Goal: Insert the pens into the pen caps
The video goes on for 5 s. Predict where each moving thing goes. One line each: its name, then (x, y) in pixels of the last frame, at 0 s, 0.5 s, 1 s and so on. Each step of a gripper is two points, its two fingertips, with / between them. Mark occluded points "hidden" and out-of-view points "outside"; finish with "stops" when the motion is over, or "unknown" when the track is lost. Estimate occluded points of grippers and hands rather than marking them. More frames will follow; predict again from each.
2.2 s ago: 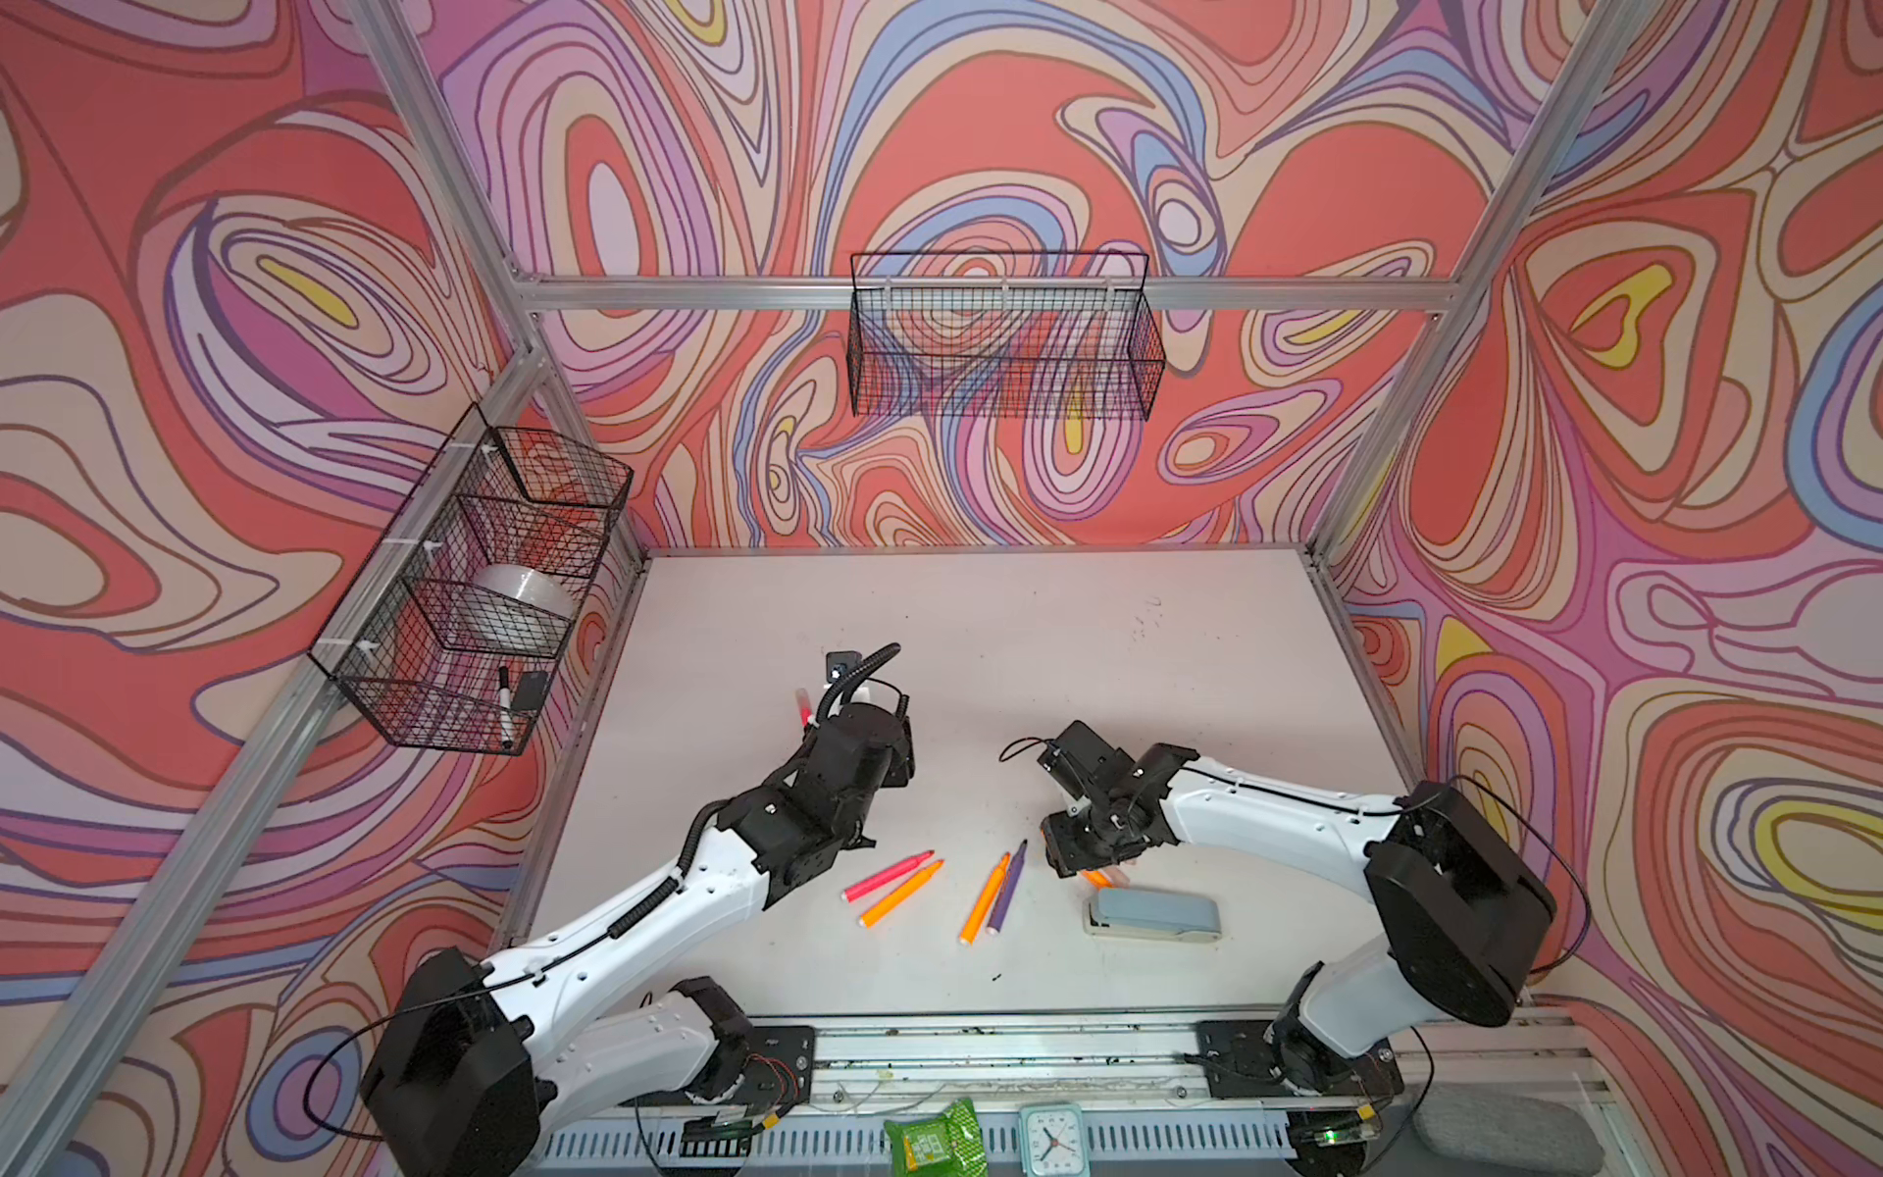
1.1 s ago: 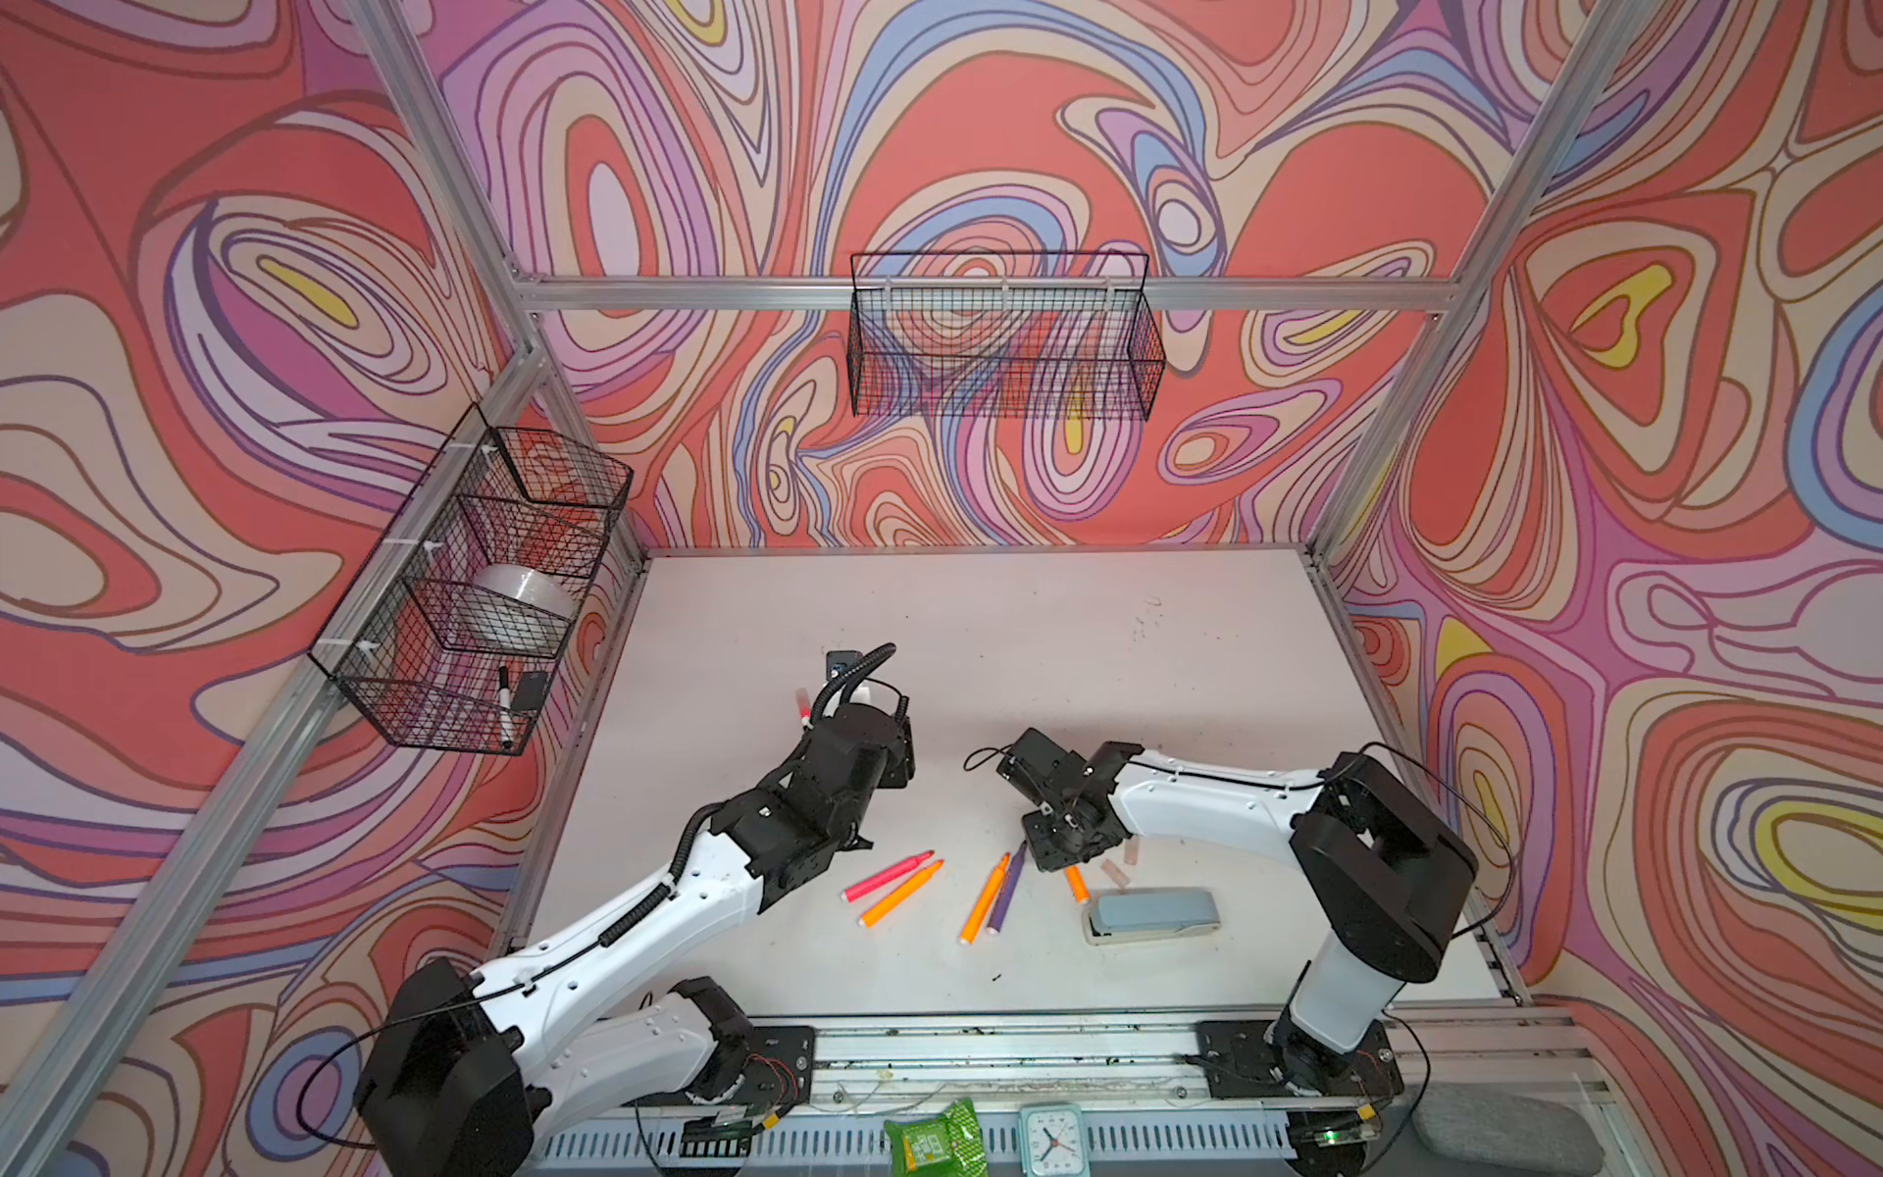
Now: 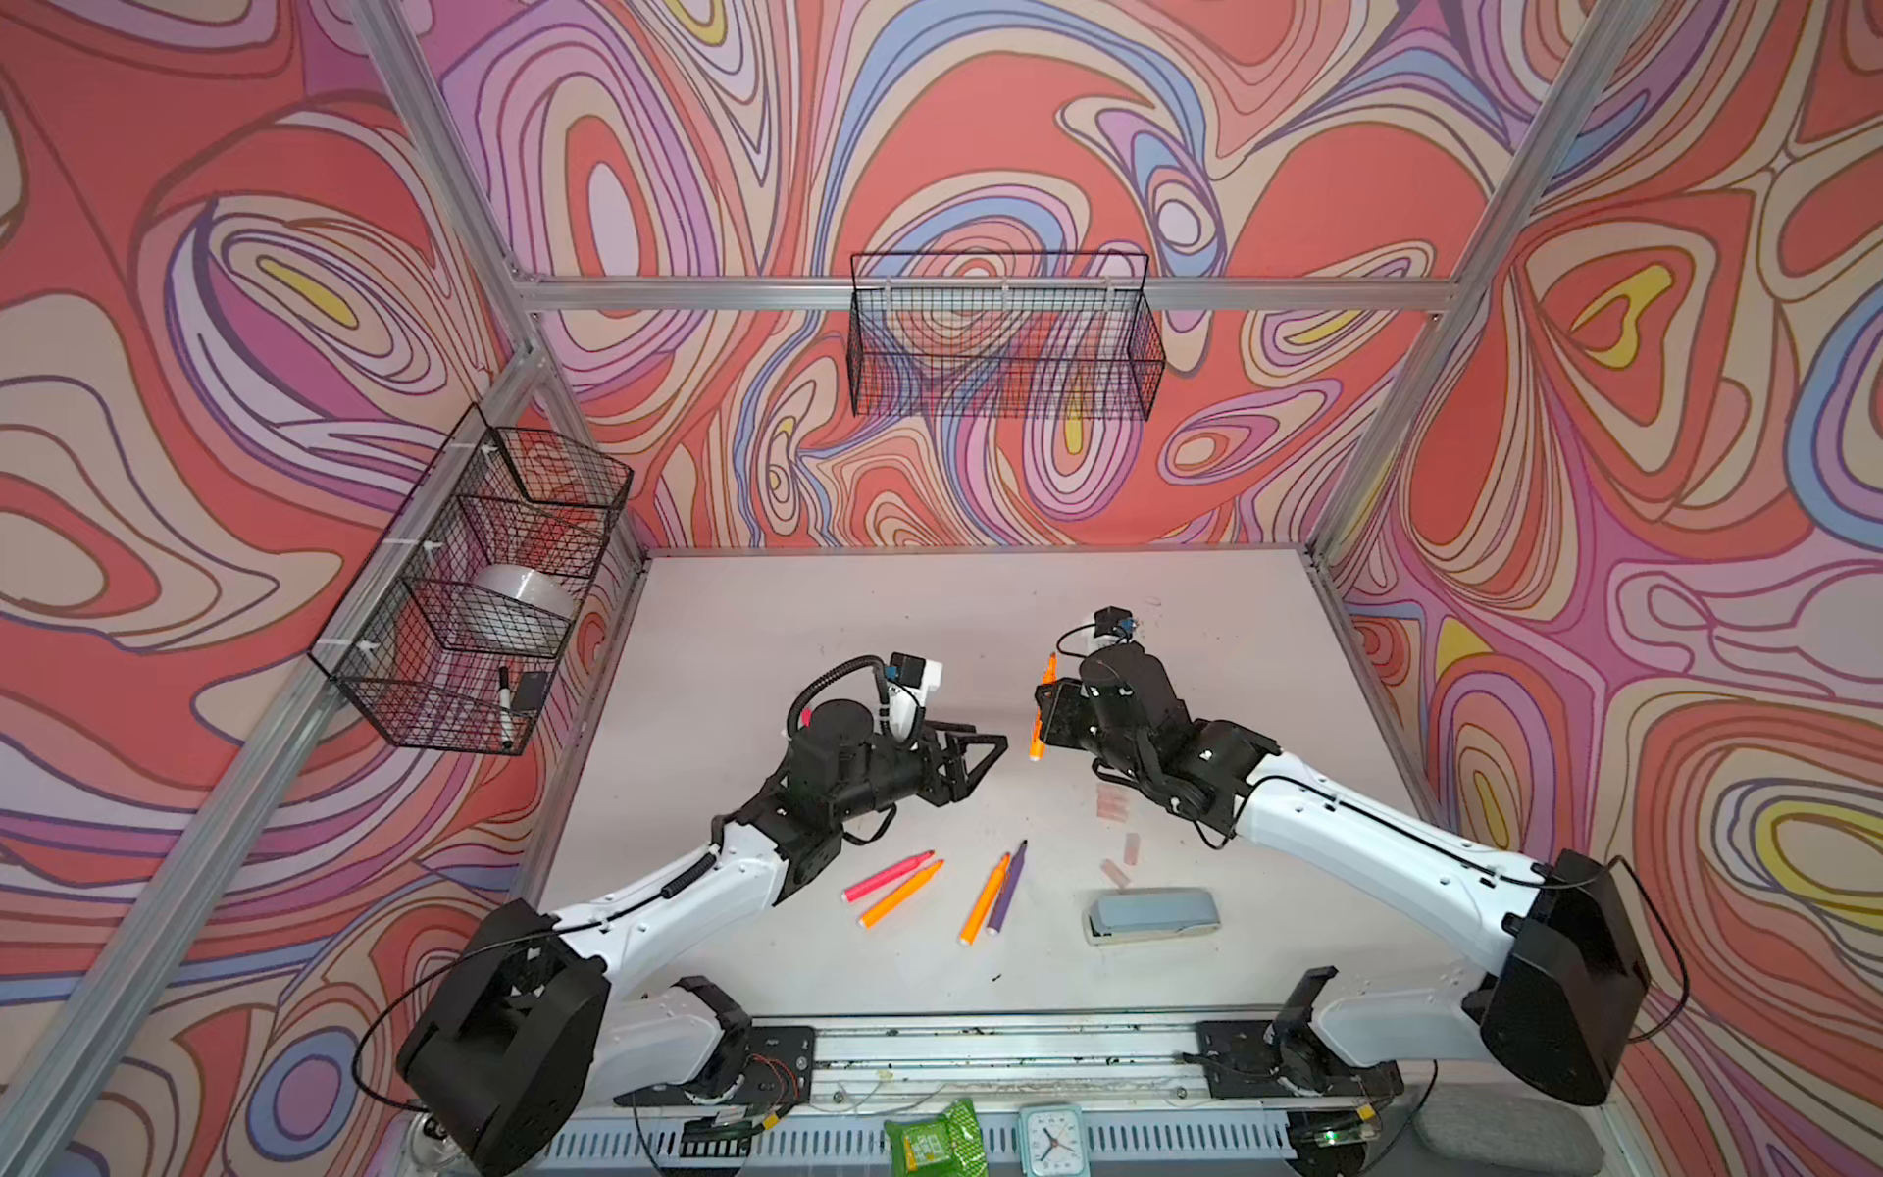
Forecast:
orange highlighter pen: (1041, 709) (1007, 716) (983, 723) (968, 726) (952, 721) (915, 706) (895, 699) stops
robot's left gripper: (977, 733)/(1004, 743) (988, 741)/(1013, 751) (988, 744)/(1008, 753) (985, 749)/(998, 754) (976, 748)/(983, 751) (914, 713)/(922, 715) stops
robot's right gripper: (1040, 691)/(1045, 692) (1004, 696)/(1009, 697) (975, 715)/(980, 715) (961, 721)/(966, 721) (951, 723)/(960, 723) (1025, 722)/(1064, 724) (1082, 768)/(1120, 768) (1094, 798)/(1131, 796) (1077, 794)/(1114, 792) (1044, 778)/(1080, 776) (1036, 783)/(1072, 779)

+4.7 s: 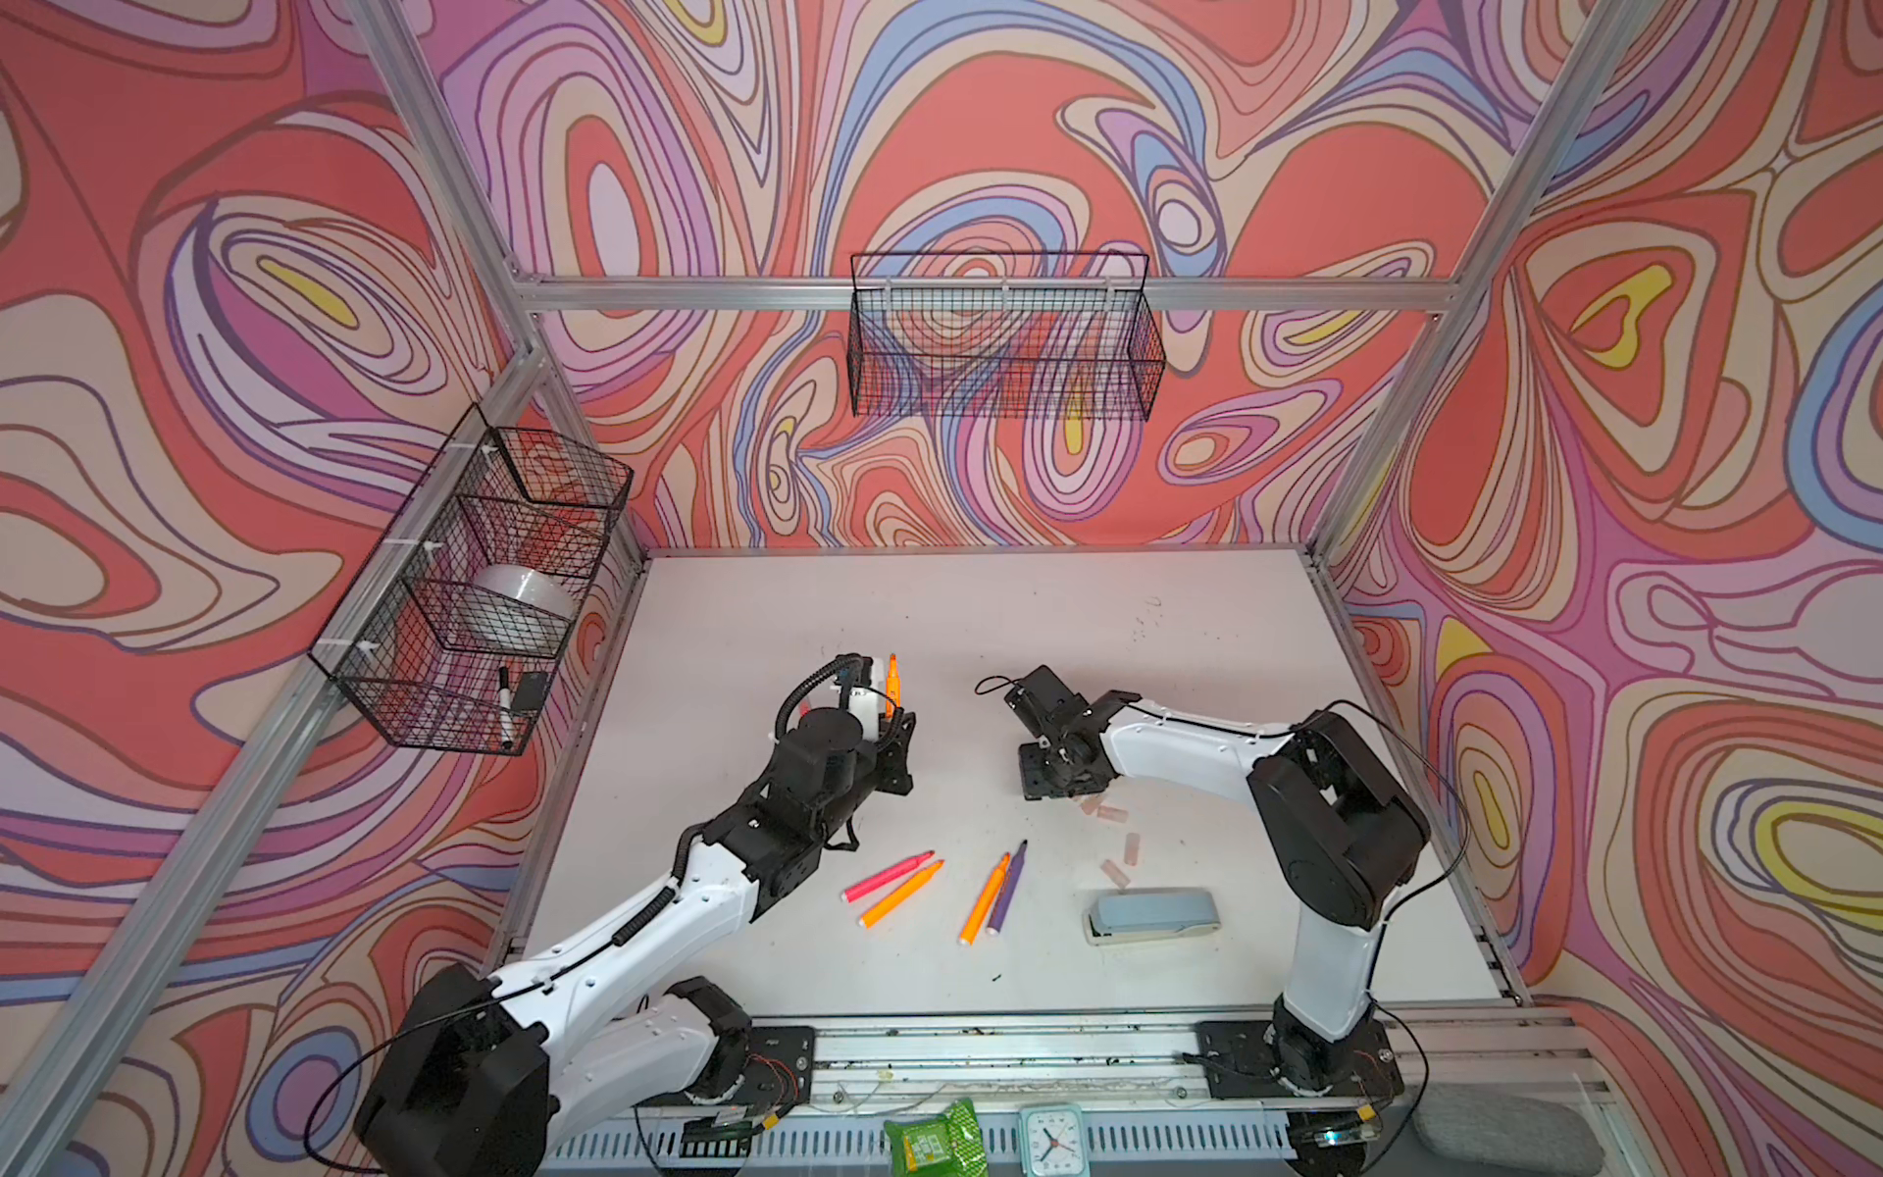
orange highlighter pen: (891, 697) (891, 697) (891, 697) (893, 697) (895, 697) (897, 697) (897, 697) (927, 706) (975, 721) (1005, 735) (1023, 748)
robot's left gripper: (903, 716)/(911, 717) (903, 716)/(912, 717) (904, 714)/(912, 715) (905, 715)/(913, 716) (906, 715)/(915, 716) (907, 716)/(915, 717) (907, 716)/(916, 717) (911, 718)/(920, 719) (977, 744)/(984, 747) (1048, 769)/(1054, 772) (1035, 782)/(1042, 786)
robot's right gripper: (1031, 782)/(1066, 778) (1041, 784)/(1070, 780) (1046, 792)/(1069, 789) (1054, 793)/(1068, 791) (1054, 792)/(1068, 790) (1051, 785)/(1060, 784) (1049, 786)/(1062, 784) (1058, 791)/(1065, 790) (1048, 680)/(1053, 681) (1074, 687)/(1079, 688) (1079, 688)/(1083, 690)

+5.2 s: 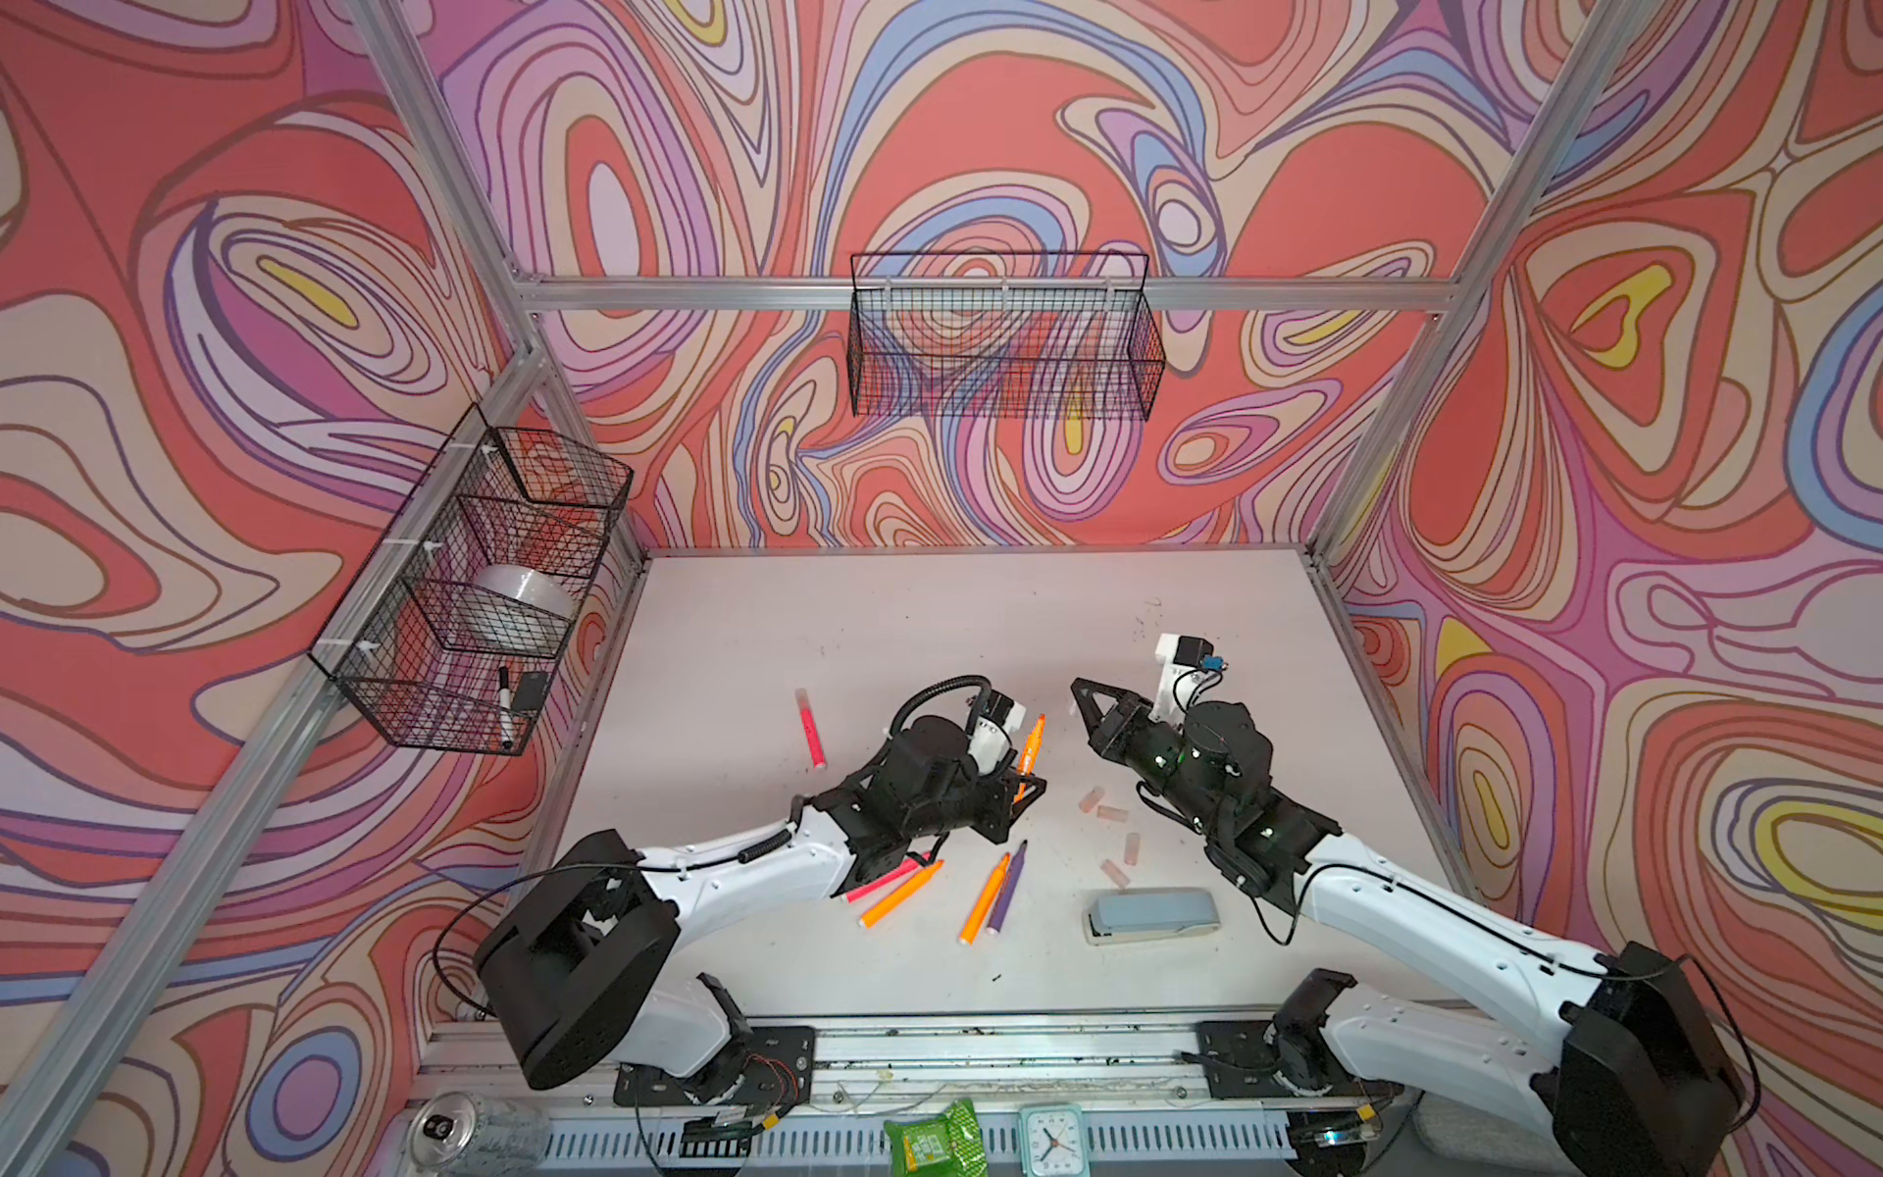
orange highlighter pen: (1030, 753) (1039, 759) (1041, 762) (1040, 762) (1033, 759) (1017, 755) (998, 749) (1006, 771) stops
translucent pen cap: hidden hidden hidden hidden hidden (1029, 706) (1012, 704) (1026, 732) (1034, 743) stops
robot's right gripper: (1076, 683)/(1080, 685) (1057, 690)/(1060, 692) (1065, 688)/(1069, 690) (1064, 688)/(1067, 689) (1049, 694)/(1053, 695) (1028, 702)/(1031, 702) (1005, 714)/(1022, 714) (1026, 708)/(1046, 706) (1033, 703)/(1048, 702) (1030, 701)/(1037, 701) (1018, 702)/(1022, 702)

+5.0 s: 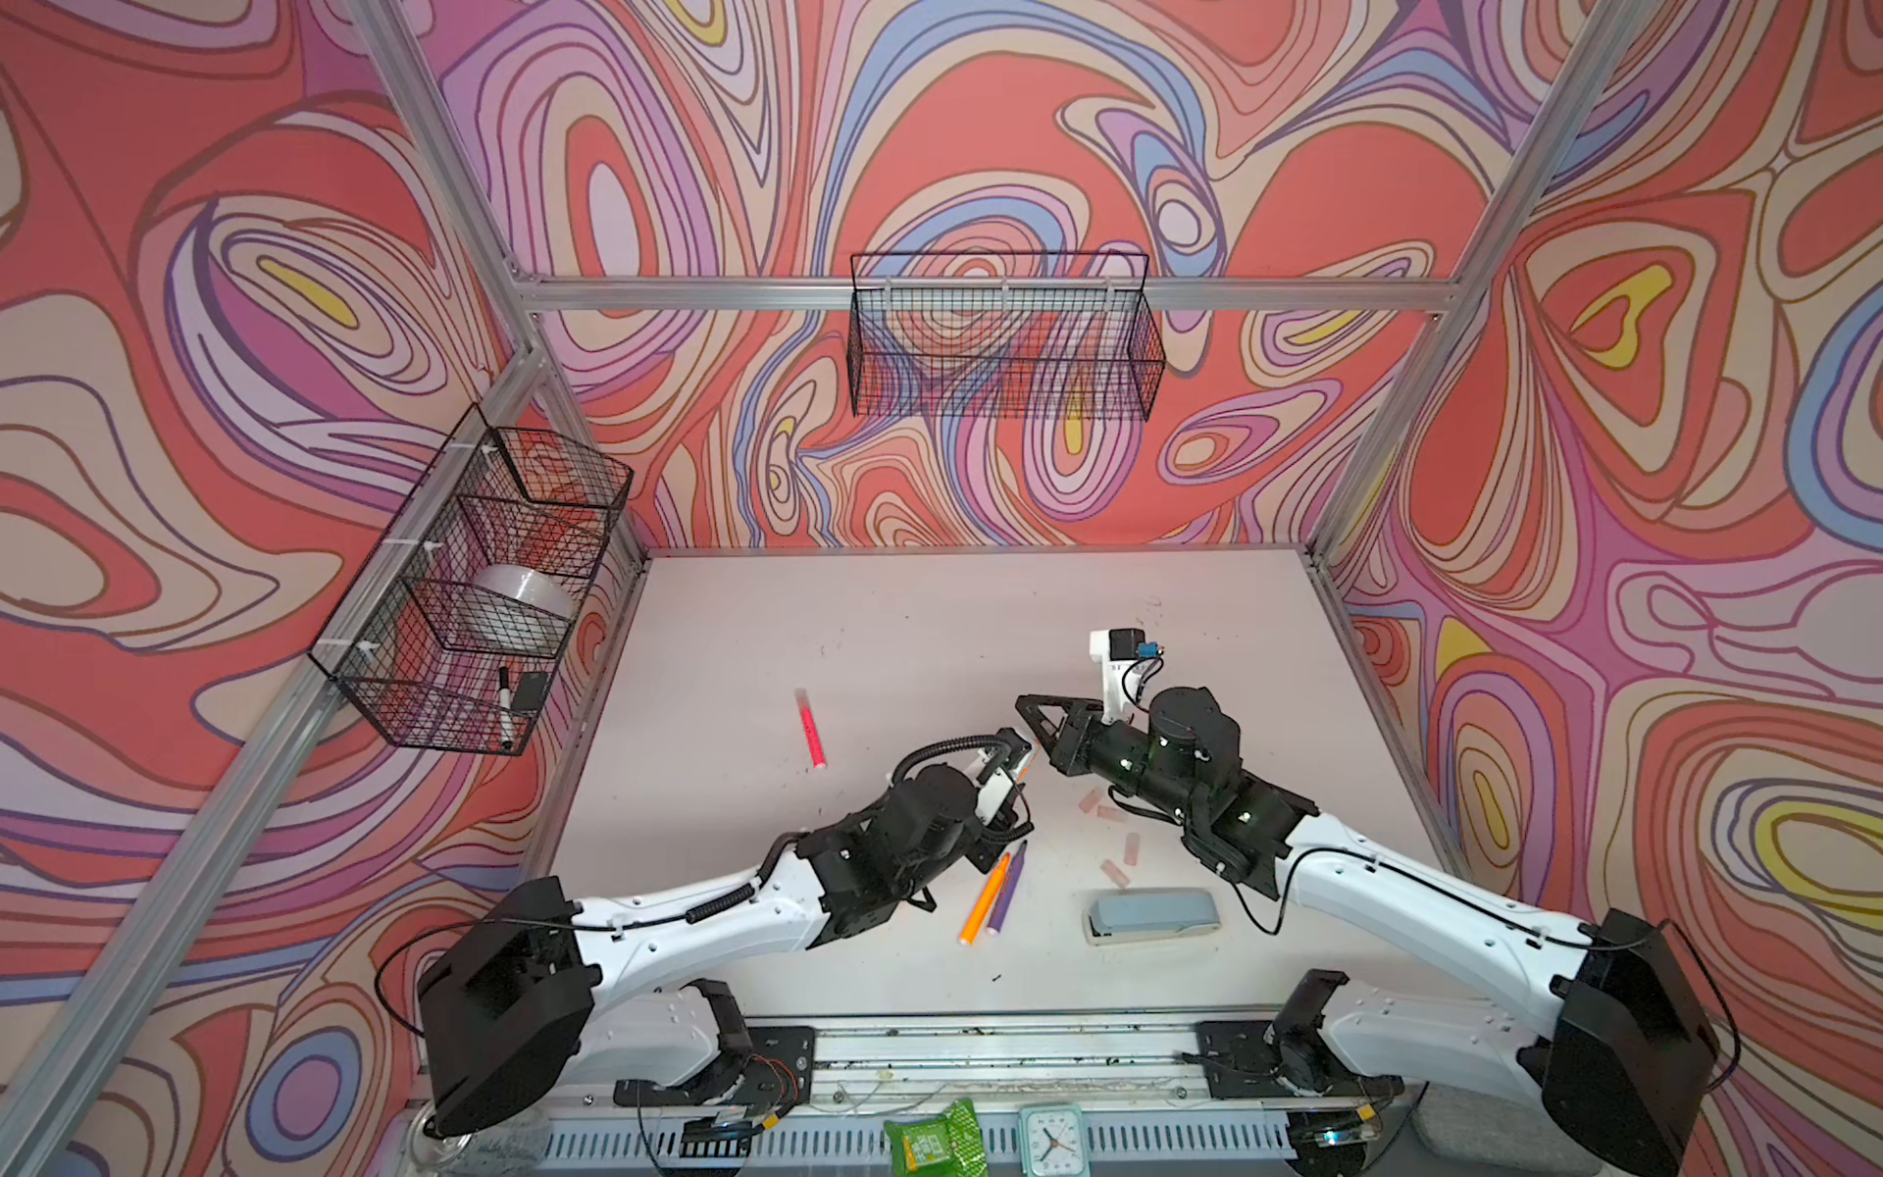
orange highlighter pen: (1006, 786) (980, 786) (945, 803) (930, 821) (936, 821) (945, 812) (919, 746) (912, 720) hidden hidden hidden
translucent pen cap: (1027, 750) (997, 753) (959, 765) (947, 783) (953, 783) (956, 774) (927, 708) (914, 679) hidden hidden hidden
robot's left gripper: (1015, 778)/(1022, 785) (985, 782)/(992, 789) (954, 808)/(961, 814) (943, 819)/(950, 825) (947, 818)/(954, 824) (956, 814)/(962, 820) (936, 745)/(944, 749) (927, 729)/(935, 732) (874, 732)/(882, 731) (848, 752)/(856, 751) (846, 755)/(854, 753)
robot's right gripper: (1018, 702)/(1022, 702) (988, 708)/(992, 708) (945, 733)/(949, 734) (932, 745)/(936, 745) (942, 744)/(946, 744) (947, 739)/(952, 739) (964, 747)/(987, 746) (970, 709)/(1019, 700) (985, 724)/(1036, 707) (980, 706)/(1035, 699) (976, 723)/(1030, 720)

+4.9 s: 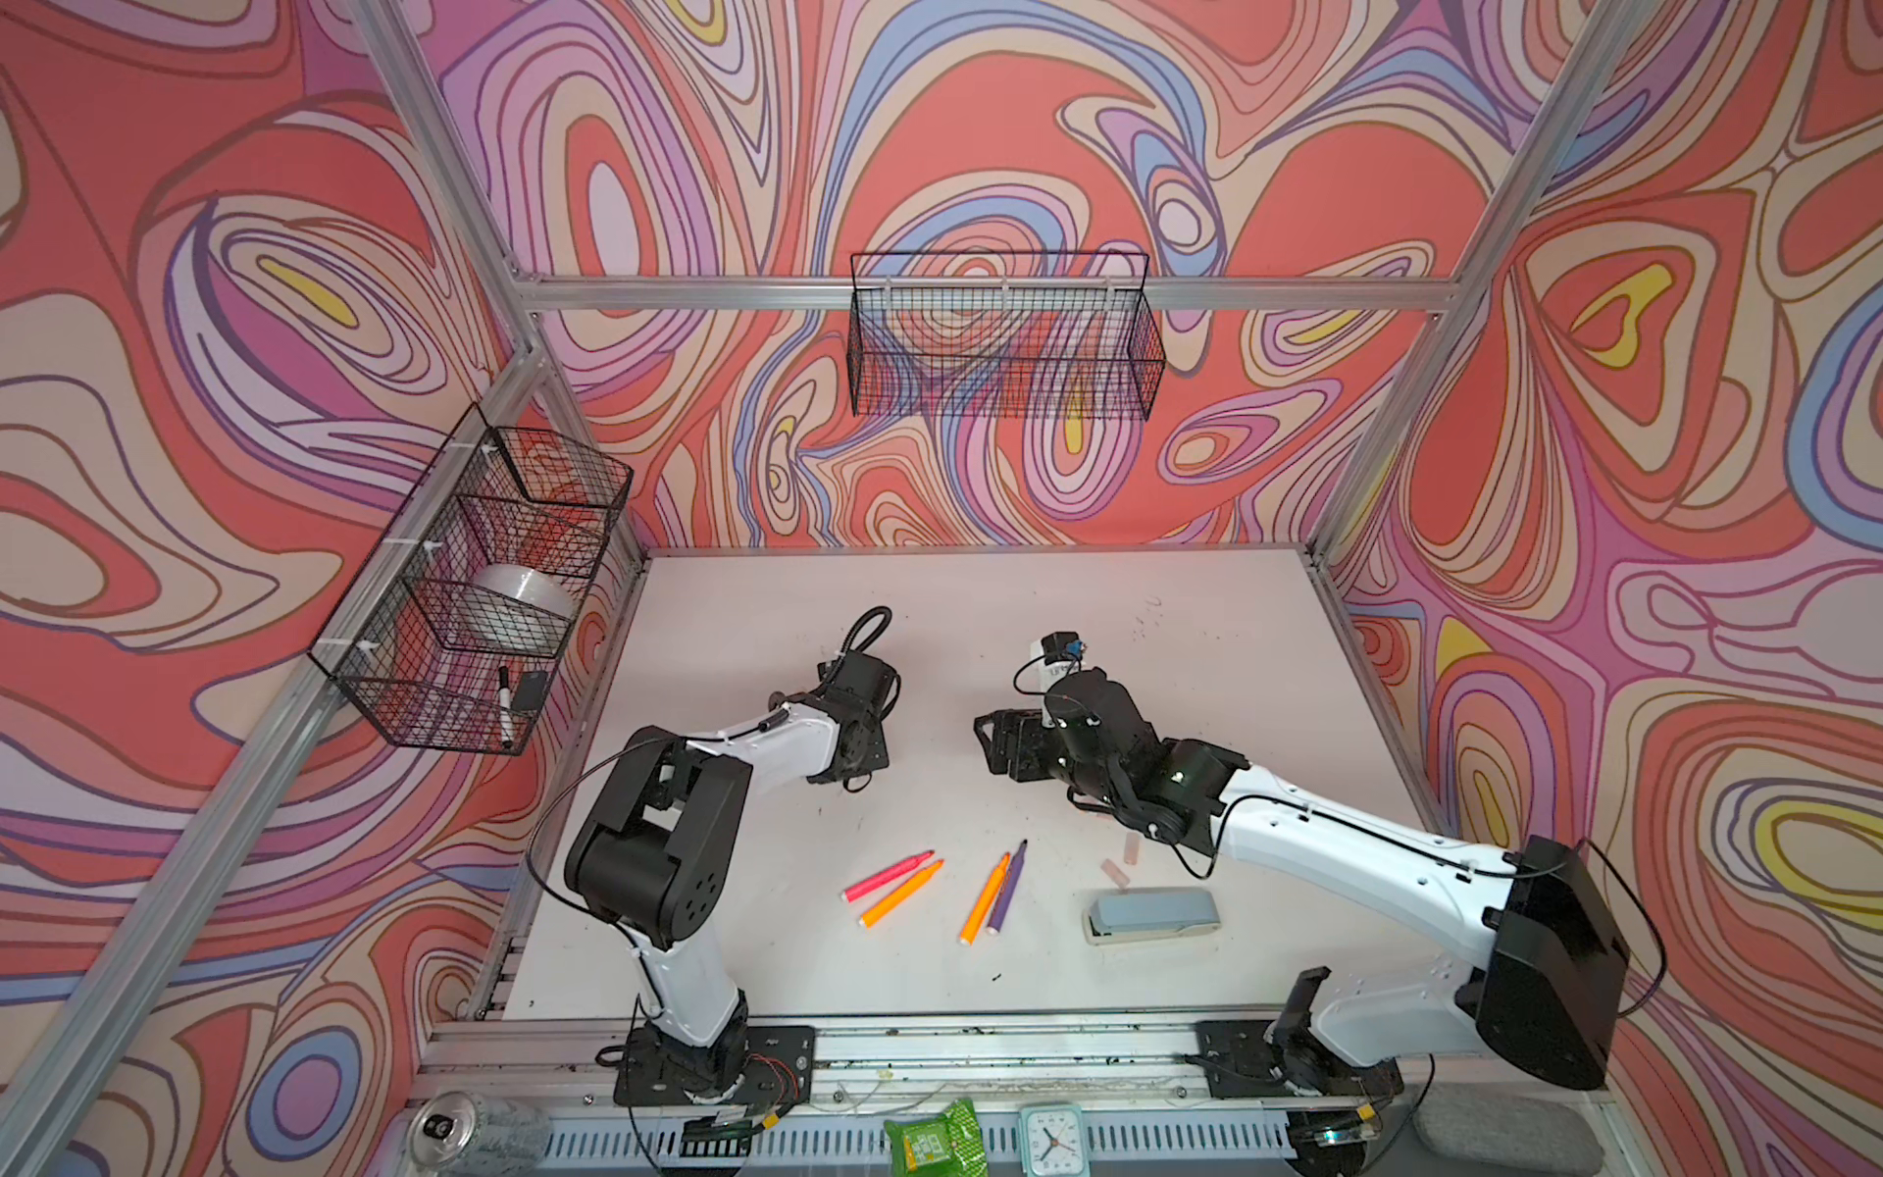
robot's left gripper: (845, 758)/(853, 757) (848, 752)/(856, 750) (847, 751)/(858, 749) (846, 751)/(859, 748) (844, 733)/(849, 732) (827, 736)/(857, 729) (818, 722)/(864, 712) (896, 716)/(943, 732) (952, 828)/(997, 846) (1002, 890)/(1040, 911) (1000, 897)/(1034, 917)
robot's right gripper: (976, 723)/(1031, 720) (975, 724)/(1029, 722) (975, 724)/(1029, 722) (976, 723)/(1029, 722) (974, 725)/(1027, 724) (974, 725)/(1026, 725) (981, 721)/(1035, 722) (1019, 711)/(1071, 718) (1062, 692)/(1112, 707) stops

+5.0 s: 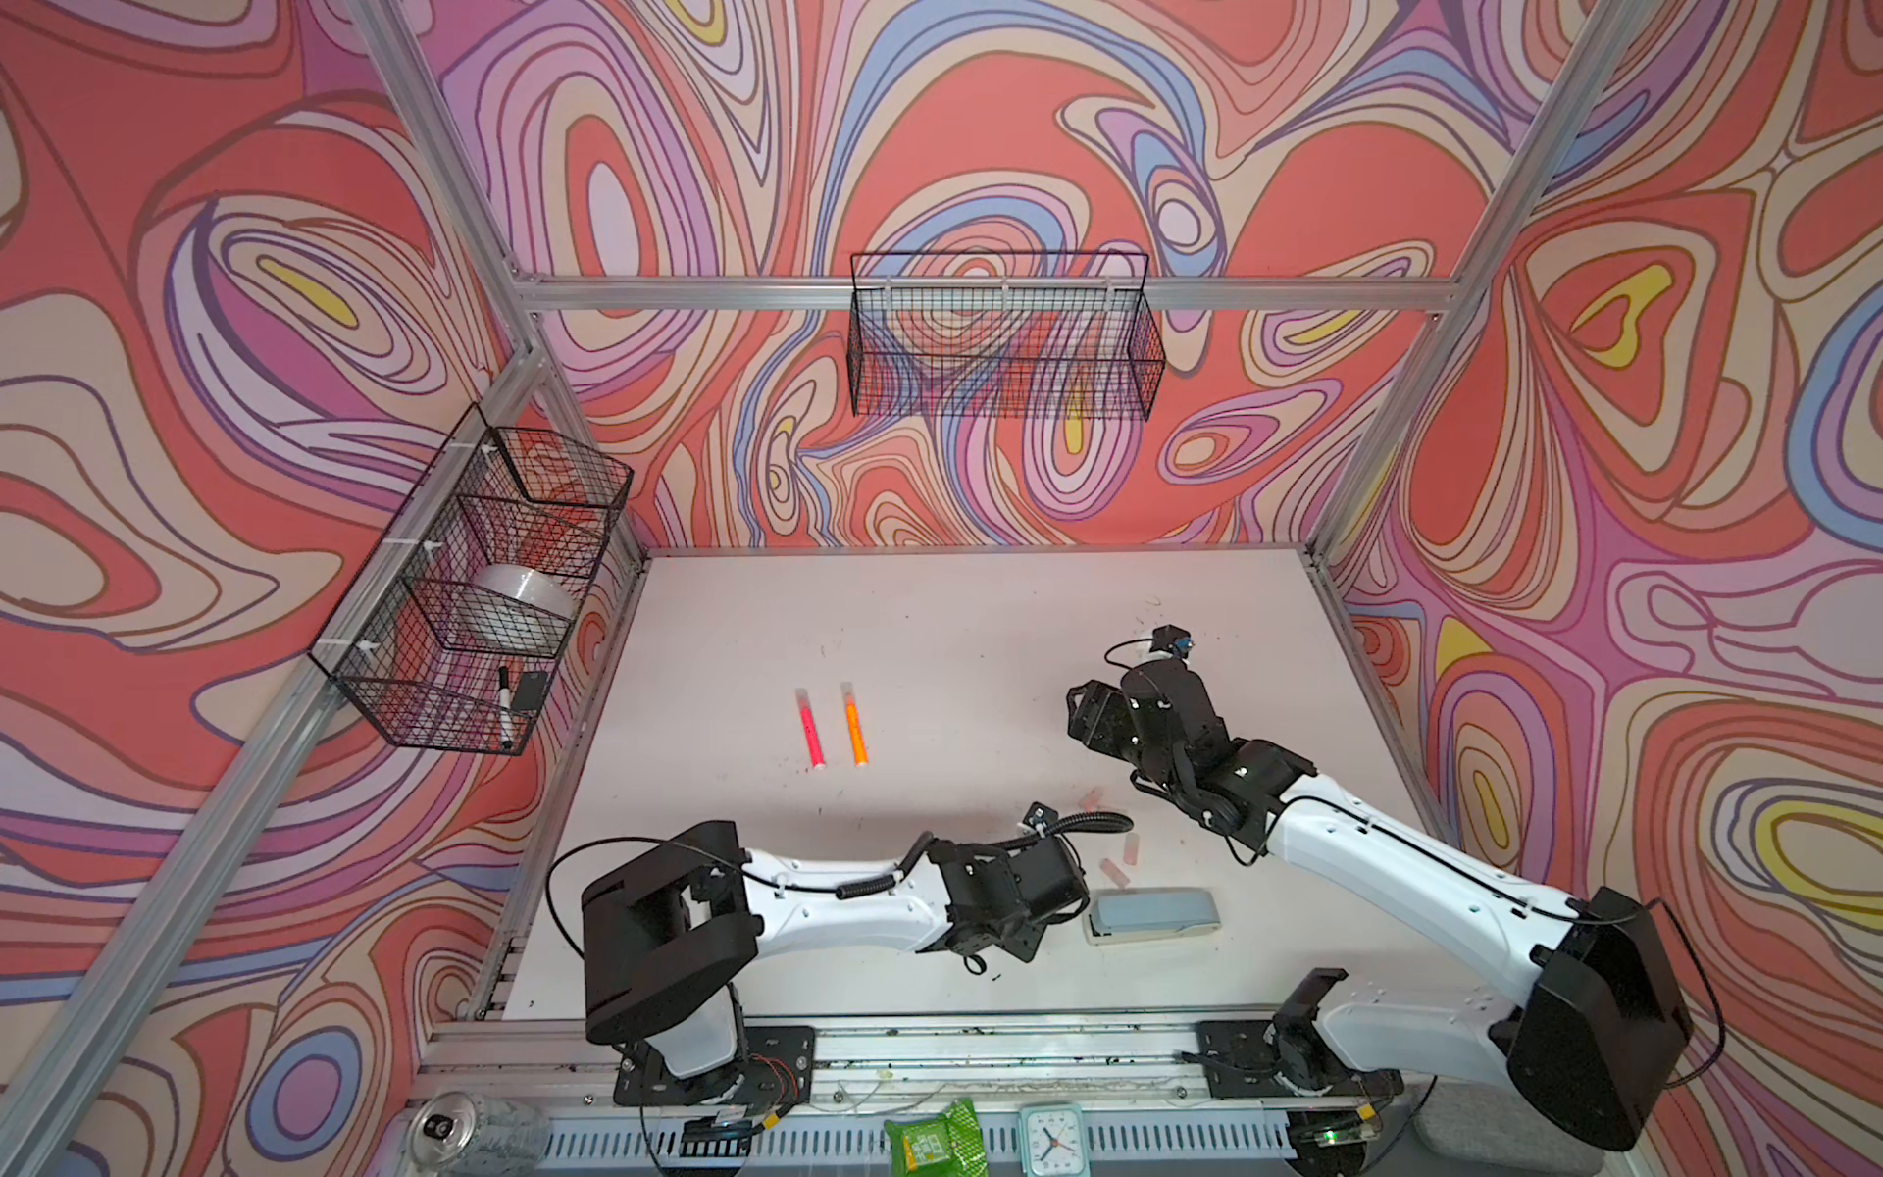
robot's left gripper: (1001, 897)/(1034, 916) (1003, 897)/(1032, 914) (1000, 902)/(1020, 913) (1008, 903)/(1016, 907) (1006, 792)/(1014, 794) (1007, 761)/(1014, 764) (1018, 745)/(1025, 749) (1027, 755)/(1033, 760) stops
robot's right gripper: (1071, 693)/(1119, 710) (1073, 692)/(1121, 709) (1073, 692)/(1121, 710) (1073, 692)/(1121, 710) (1095, 686)/(1142, 706) (1074, 699)/(1111, 711) (1040, 707)/(1070, 716) (1032, 716)/(1053, 722) (1029, 716)/(1043, 720) (1024, 722)/(1037, 725) (1024, 728)/(1028, 729)

